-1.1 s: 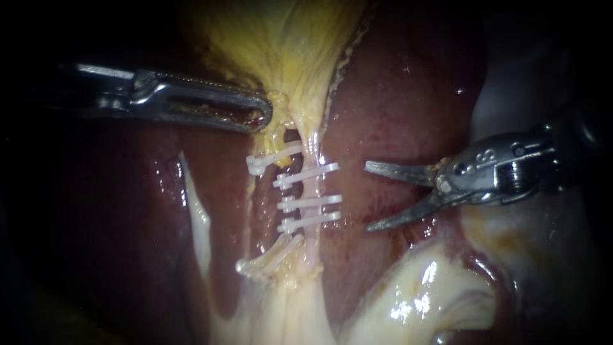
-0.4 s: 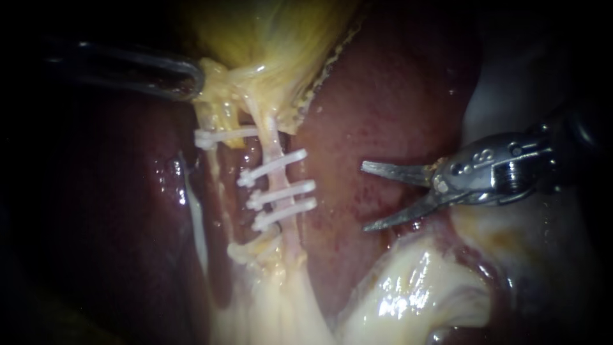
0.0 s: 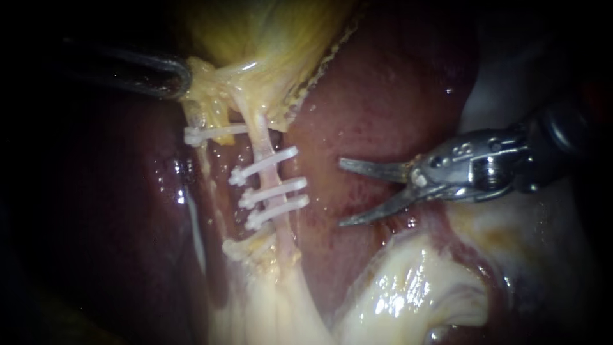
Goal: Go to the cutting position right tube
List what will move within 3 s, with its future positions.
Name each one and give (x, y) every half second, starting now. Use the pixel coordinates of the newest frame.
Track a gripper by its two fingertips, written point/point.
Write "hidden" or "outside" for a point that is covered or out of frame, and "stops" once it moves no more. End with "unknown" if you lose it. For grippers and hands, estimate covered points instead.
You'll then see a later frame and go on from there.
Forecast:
yellow gallbladder with clipped tubes: (261, 86) (266, 94) stops
left gripper: (191, 76)/(187, 86) (205, 95)/(201, 105) (207, 98)/(203, 107) (209, 99)/(205, 109) stops
right gripper: (339, 162)/(338, 224) (312, 145)/(306, 191) (297, 162)/(289, 196) (268, 172)/(263, 201) (241, 183)/(241, 208) (218, 197)/(242, 222) (211, 206)/(245, 232)

